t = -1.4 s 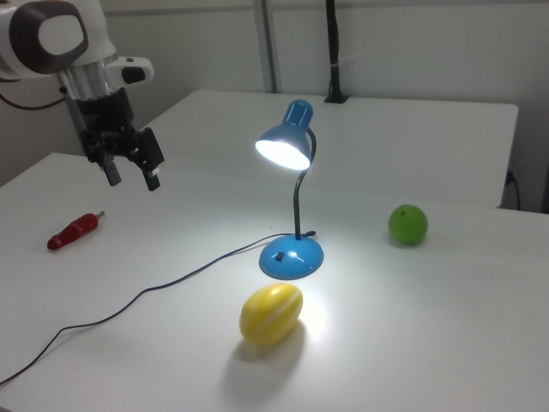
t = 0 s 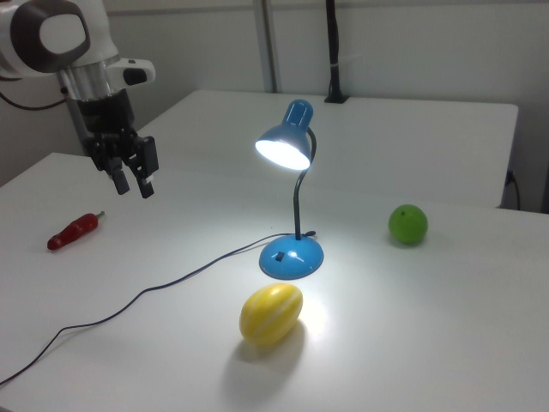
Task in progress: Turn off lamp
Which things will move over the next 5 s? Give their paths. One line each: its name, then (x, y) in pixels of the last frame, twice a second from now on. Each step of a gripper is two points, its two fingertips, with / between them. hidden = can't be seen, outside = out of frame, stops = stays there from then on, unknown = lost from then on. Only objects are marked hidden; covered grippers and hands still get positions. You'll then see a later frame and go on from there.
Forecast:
gripper: (157, 196)/(134, 194) (147, 198)/(146, 198) (161, 200)/(161, 200) (200, 217)/(199, 217) (239, 244)/(238, 243) (269, 259)/(269, 259) (285, 259)/(284, 259) (290, 256)/(290, 256) (292, 258)/(291, 258) stops

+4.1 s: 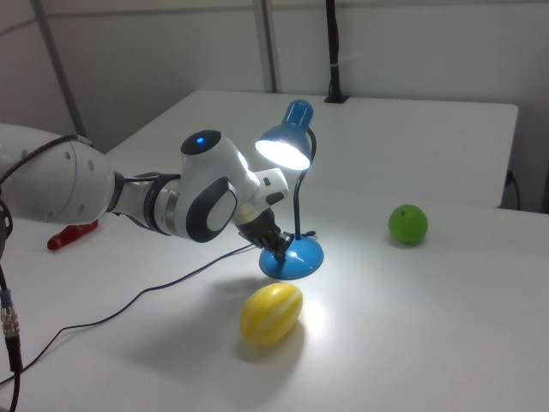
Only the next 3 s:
gripper: (292, 259)/(291, 259) (292, 259)/(291, 259) (290, 263)/(290, 262) (277, 268)/(276, 268) (227, 246)/(227, 246) (169, 216)/(168, 216) (160, 197)/(158, 197)

